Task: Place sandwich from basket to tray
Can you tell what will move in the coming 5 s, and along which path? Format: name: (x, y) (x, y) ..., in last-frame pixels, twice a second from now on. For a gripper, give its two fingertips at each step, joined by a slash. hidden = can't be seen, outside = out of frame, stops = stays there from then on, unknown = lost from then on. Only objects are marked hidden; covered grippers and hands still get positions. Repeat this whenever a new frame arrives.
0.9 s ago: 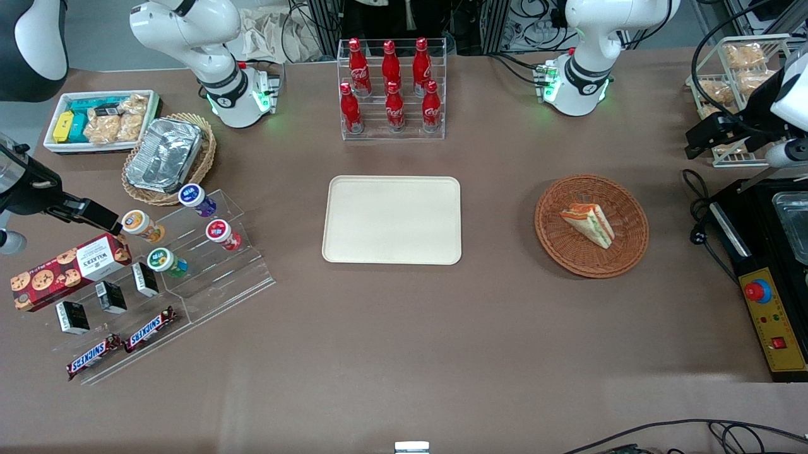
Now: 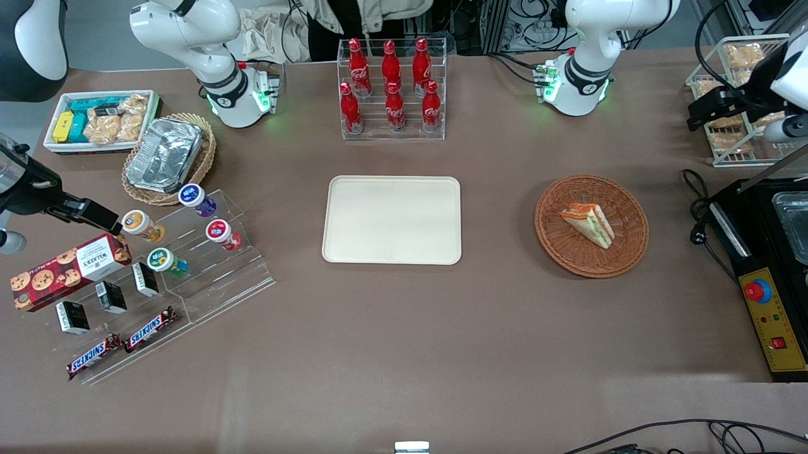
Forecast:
gripper: (691, 127)/(743, 119) (668, 141)/(713, 132) (635, 172)/(670, 158) (619, 202)/(641, 179) (604, 223)/(621, 198) (597, 225)/(610, 200) (592, 227)/(606, 201) (581, 230)/(595, 205) (581, 231)/(596, 206) (583, 229)/(595, 211) (597, 222)/(600, 215)

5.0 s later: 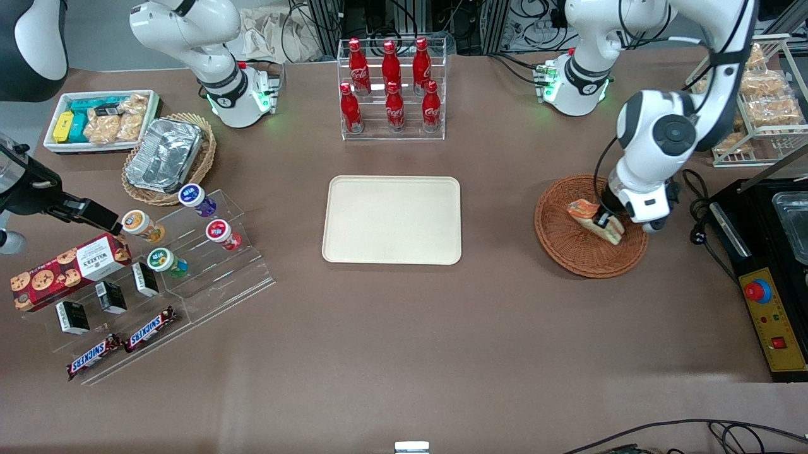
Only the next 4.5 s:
triangular wrapped sandwich: (596, 221) (617, 202) (578, 179) (517, 184) (464, 205) (450, 210) (441, 213) (433, 216) stops
gripper: (597, 222)/(600, 215) (619, 201)/(622, 196) (582, 170)/(587, 165) (511, 162)/(517, 160) (456, 189)/(462, 188) (434, 196)/(439, 195) (427, 202)/(432, 202) (419, 203)/(444, 204) (461, 207)/(498, 204) (546, 199)/(589, 191)

